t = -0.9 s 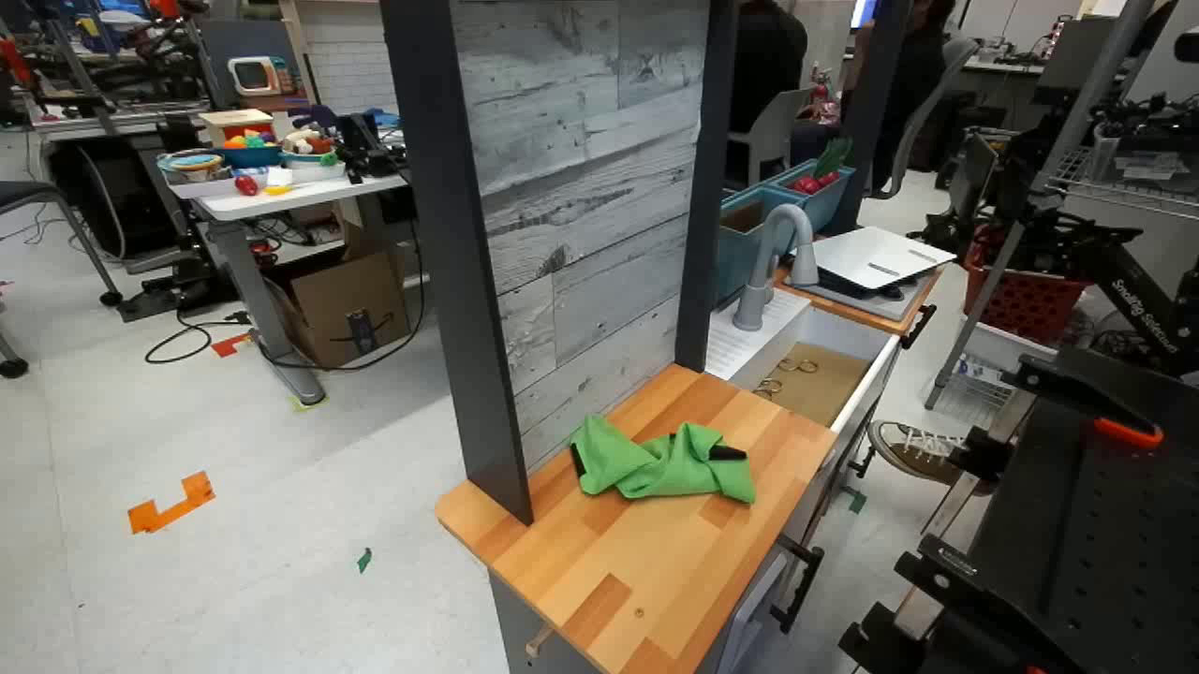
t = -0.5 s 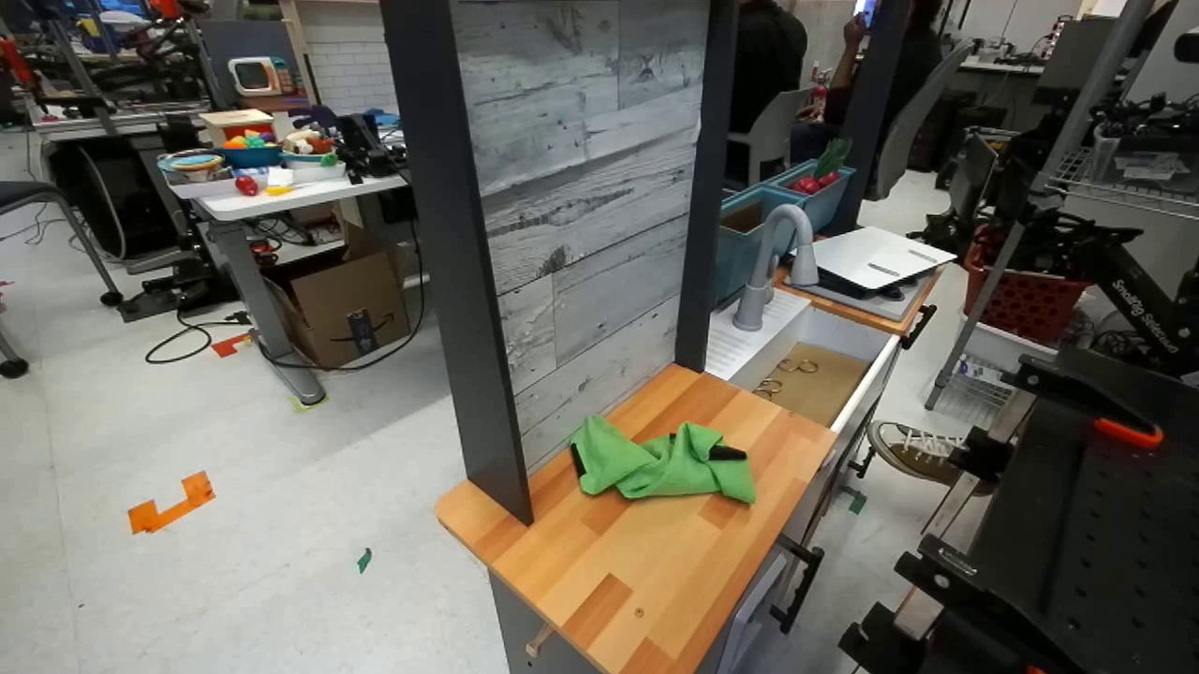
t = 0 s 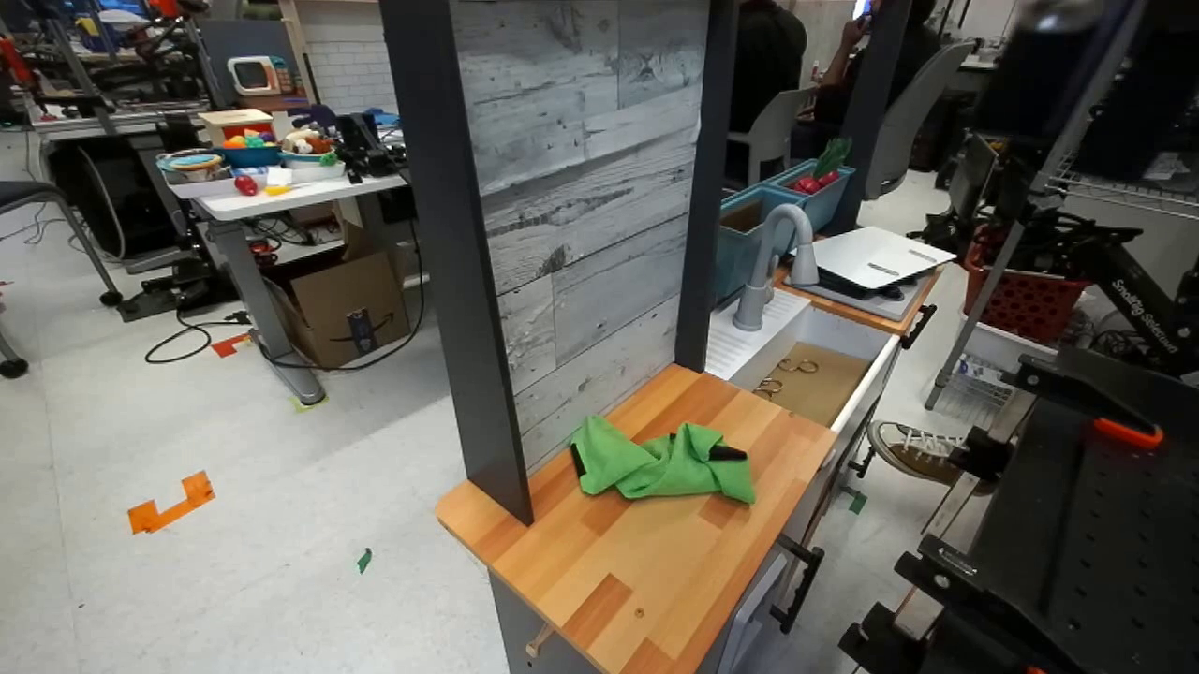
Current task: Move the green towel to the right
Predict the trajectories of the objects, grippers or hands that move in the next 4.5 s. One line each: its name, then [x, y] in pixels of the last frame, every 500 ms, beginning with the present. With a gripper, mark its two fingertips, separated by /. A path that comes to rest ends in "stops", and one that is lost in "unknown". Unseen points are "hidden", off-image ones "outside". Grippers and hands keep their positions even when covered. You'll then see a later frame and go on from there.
green towel: [661, 462] [661, 462] [661, 462] [661, 462] [661, 462] [666, 455] [673, 445] [701, 421] [727, 405] [731, 403]
gripper: [1096, 170]/[1008, 136] [859, 278]/[744, 268] [790, 396]/[692, 401] [744, 429]/[658, 432] [714, 463]/[633, 462] [697, 481]/[624, 477] [707, 479]/[636, 473] [739, 452]/[673, 440] [769, 434]/[706, 418] [763, 423]/[697, 406]

